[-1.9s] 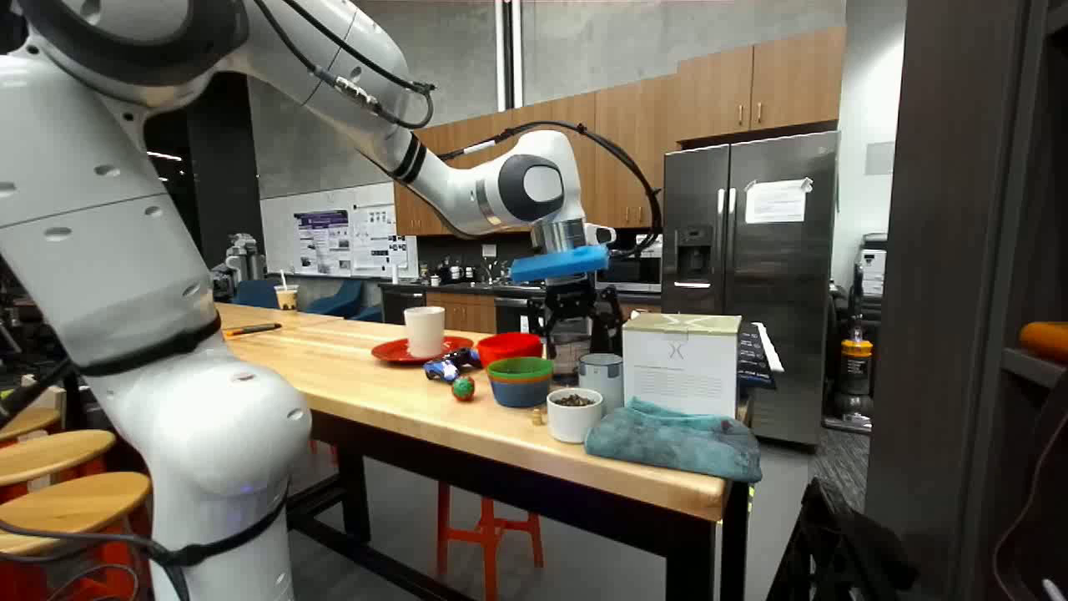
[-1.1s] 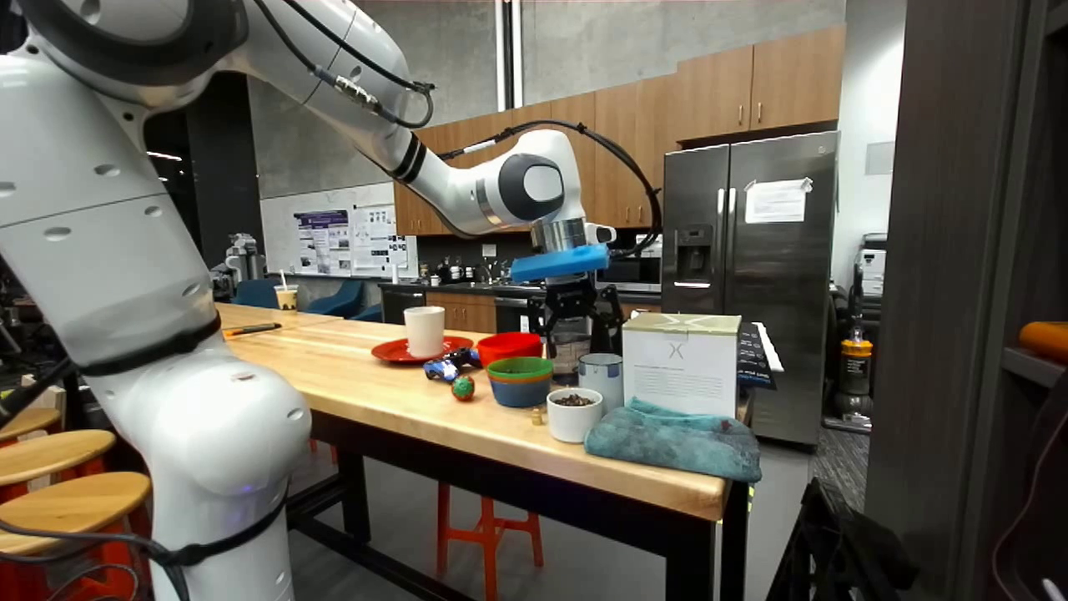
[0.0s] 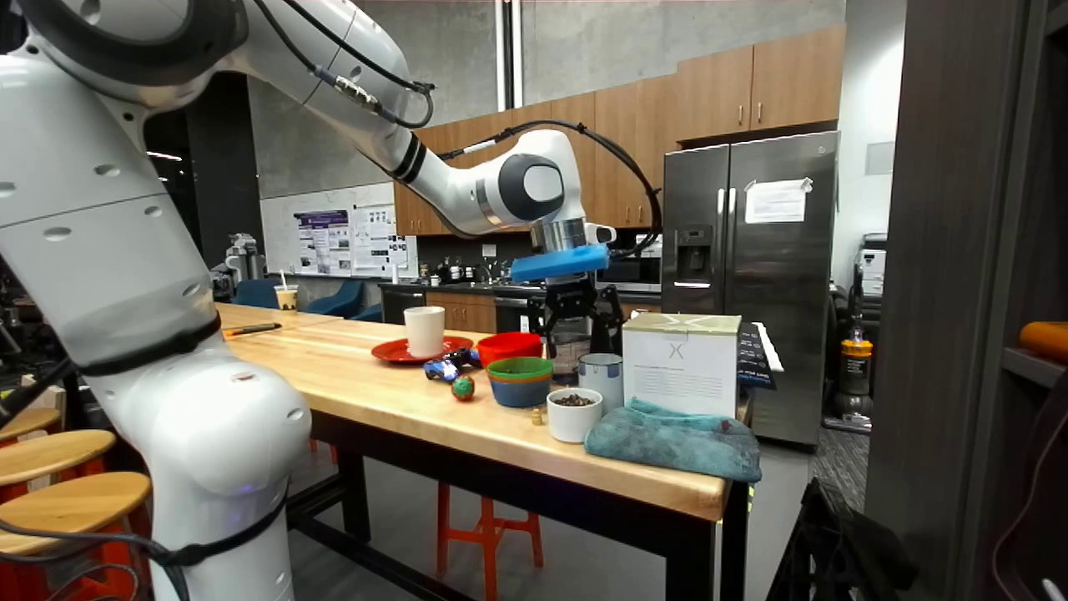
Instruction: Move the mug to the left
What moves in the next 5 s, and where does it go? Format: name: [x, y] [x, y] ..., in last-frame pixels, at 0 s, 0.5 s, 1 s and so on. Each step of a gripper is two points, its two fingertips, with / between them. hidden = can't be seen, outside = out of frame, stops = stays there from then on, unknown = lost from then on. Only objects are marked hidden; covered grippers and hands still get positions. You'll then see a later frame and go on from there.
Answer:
light grey mug with blue patch: [601, 382] [601, 382] [601, 382] [601, 382] [601, 382] [600, 383] [599, 384] [607, 375] [612, 326] [605, 296] [587, 276]
gripper: [607, 352]/[556, 358] [607, 352]/[556, 358] [605, 351]/[554, 357] [606, 352]/[555, 358] [600, 370]/[548, 373] [588, 382]/[556, 383] [577, 382]/[573, 382] [587, 371]/[583, 372] [595, 324]/[592, 324] [579, 285]/[576, 285] [574, 274]/[571, 274]

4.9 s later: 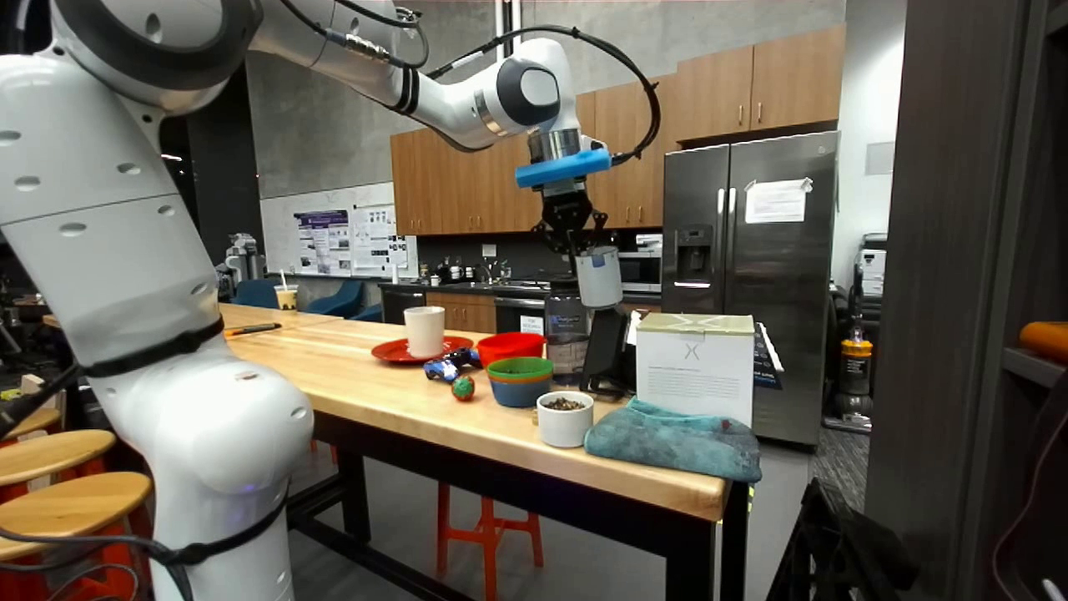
light grey mug with blue patch: [599, 277] [554, 272] [508, 271] [462, 269] [434, 286] [421, 318] [416, 344] [427, 344] [429, 337] [405, 336] [396, 349]
gripper: [579, 275]/[576, 276] [536, 268]/[532, 267] [498, 261]/[495, 260] [450, 261]/[447, 261] [404, 268]/[401, 267] [390, 308]/[387, 307] [405, 342]/[402, 342] [414, 345]/[411, 346] [429, 330]/[427, 331] [392, 332]/[389, 332] [384, 340]/[381, 340]

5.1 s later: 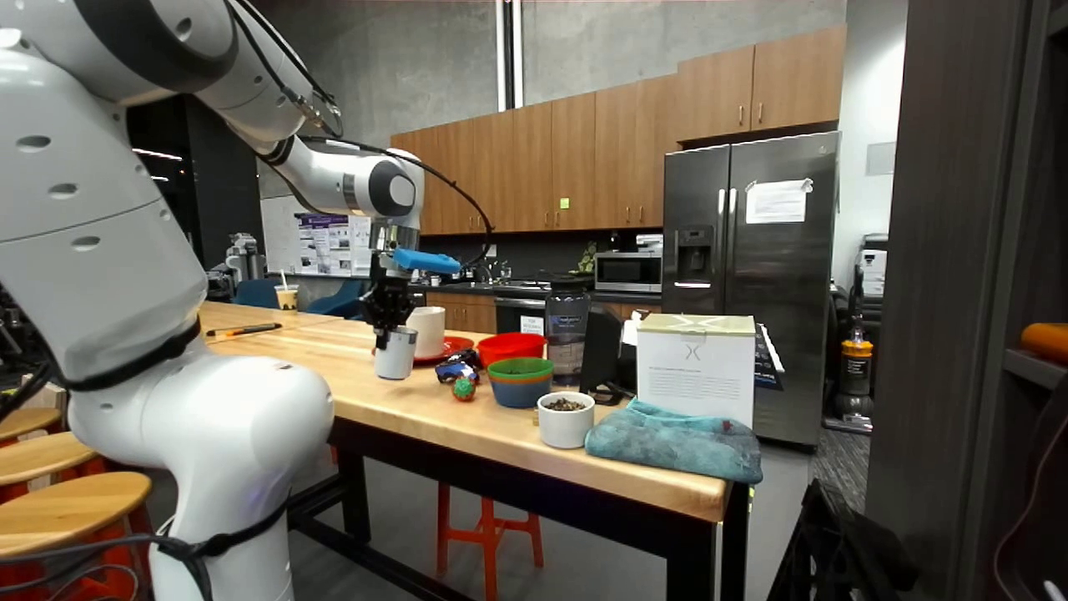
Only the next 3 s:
gripper: [384, 349]/[382, 350] [393, 361]/[391, 362] [405, 359]/[402, 360] [423, 346]/[406, 352] [446, 302]/[414, 315] [504, 277]/[468, 292] [565, 279]/[523, 296]

